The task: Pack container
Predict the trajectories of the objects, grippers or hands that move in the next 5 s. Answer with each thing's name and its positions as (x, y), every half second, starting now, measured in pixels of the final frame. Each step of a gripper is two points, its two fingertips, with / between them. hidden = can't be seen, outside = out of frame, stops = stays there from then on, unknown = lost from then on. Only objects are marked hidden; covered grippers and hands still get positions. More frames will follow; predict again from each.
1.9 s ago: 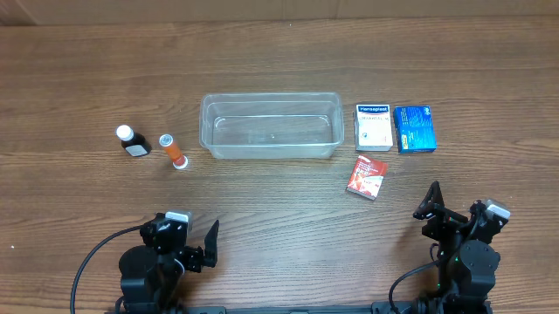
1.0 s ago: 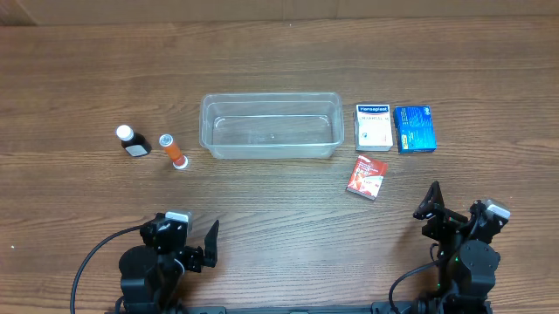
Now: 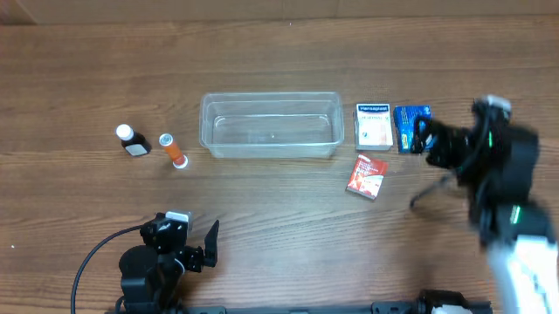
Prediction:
blue box: (415, 129) (415, 129) (415, 129) (415, 129) (415, 129) (418, 128) (399, 115) (374, 98) (333, 100) (308, 110) (304, 120)
robot's right gripper: (416, 118)/(459, 130) (413, 103)/(458, 103) (409, 117)/(448, 120) (403, 130)/(438, 130) (400, 131)/(435, 129) (403, 133)/(433, 132) (409, 130)/(436, 131) (388, 94)/(417, 90) (325, 111)/(350, 97) (307, 118)/(318, 91) (308, 135)/(314, 107)

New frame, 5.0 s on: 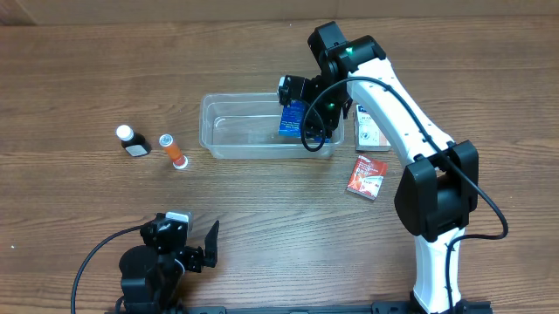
blue box: (304, 120) (309, 133) stops
white Hansaplast box: (373, 127) (373, 127) (373, 127) (373, 127) (373, 127) (376, 127) (370, 124) (343, 116) (316, 109) (306, 107) (307, 110)
robot's right gripper: (308, 135)/(314, 107) (309, 133)/(316, 102) (371, 53)/(414, 48) (378, 101)/(415, 111) (357, 128)/(394, 134) (361, 130)/(396, 134) (374, 122)/(403, 123) (356, 104)/(384, 91) (319, 129)/(334, 96) (304, 88)/(324, 68) (305, 100)/(327, 92)

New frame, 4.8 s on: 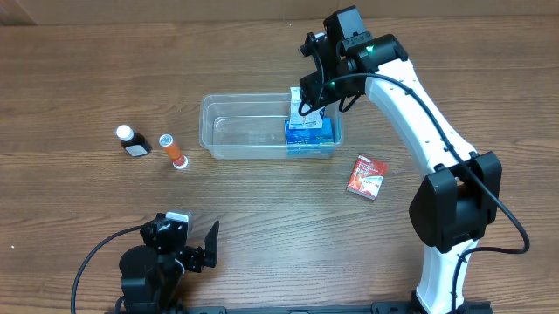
white Hansaplast box: (307, 108) (307, 115) (306, 122) stops
red and white box: (367, 177) (367, 177) (367, 177) (367, 177) (367, 177) (367, 177) (367, 177) (367, 177) (367, 177) (375, 176) (384, 172)
robot's right gripper: (304, 99)/(325, 90) (313, 116)/(335, 109) (313, 133)/(336, 125) (305, 136)/(333, 124) (308, 129)/(346, 119) (379, 117)/(425, 130) (365, 151)/(404, 169) (355, 168)/(389, 180) (353, 169)/(387, 181) (367, 179)/(395, 192) (375, 161)/(403, 174)

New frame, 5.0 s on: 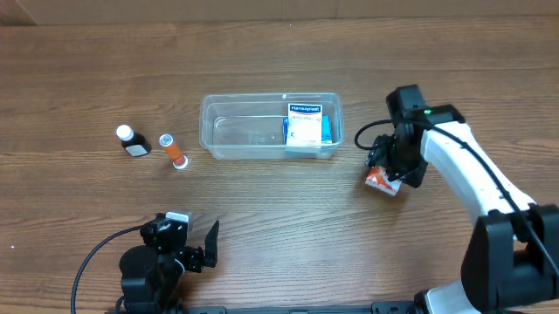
red and white box: (386, 174) (352, 143) (317, 112) (314, 118) stops
robot's left gripper: (173, 214)/(216, 223) (173, 214)/(216, 223) (173, 214)/(216, 223) (173, 214)/(216, 223) (173, 214)/(216, 223) (173, 214)/(216, 223) (173, 214)/(216, 223) (166, 214)/(210, 221) (166, 168)/(211, 169) (150, 130)/(197, 123) (141, 149)/(185, 139)
robot's right gripper: (374, 166)/(402, 179) (326, 107)/(358, 107) (306, 115)/(334, 108) (297, 120)/(329, 119) (322, 79)/(368, 82) (437, 77)/(484, 99) (442, 77)/(489, 98) stops

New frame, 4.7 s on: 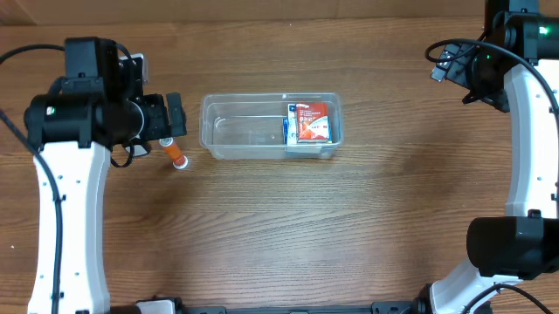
orange tube with white cap: (173, 152) (173, 152) (173, 152) (173, 143) (165, 99) (266, 82) (266, 106) (265, 119) (251, 133) (243, 144) (242, 152)
robot's left gripper: (134, 126)/(183, 119) (146, 151)/(186, 141) (154, 146)/(186, 138) (168, 149)/(177, 146) (154, 98)/(164, 94) (266, 72)/(275, 71) (265, 108)/(273, 106) (256, 109)/(265, 108) (244, 116)/(268, 113) (211, 95)/(239, 92) (120, 143)/(153, 126)

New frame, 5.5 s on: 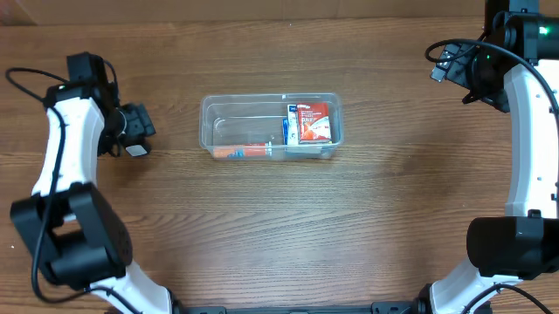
dark bottle with white cap: (133, 141) (133, 141) (132, 141) (175, 109) (228, 97) (238, 115) (229, 134) stops
robot's left gripper: (114, 146)/(149, 133) (126, 142)/(142, 137) (125, 135)/(132, 132) (132, 107)/(141, 104) (240, 85)/(249, 85) (230, 119)/(238, 118) (220, 133)/(238, 129) (186, 114)/(236, 104) (210, 117)/(263, 113) (147, 115)/(206, 134) (168, 170)/(216, 188)

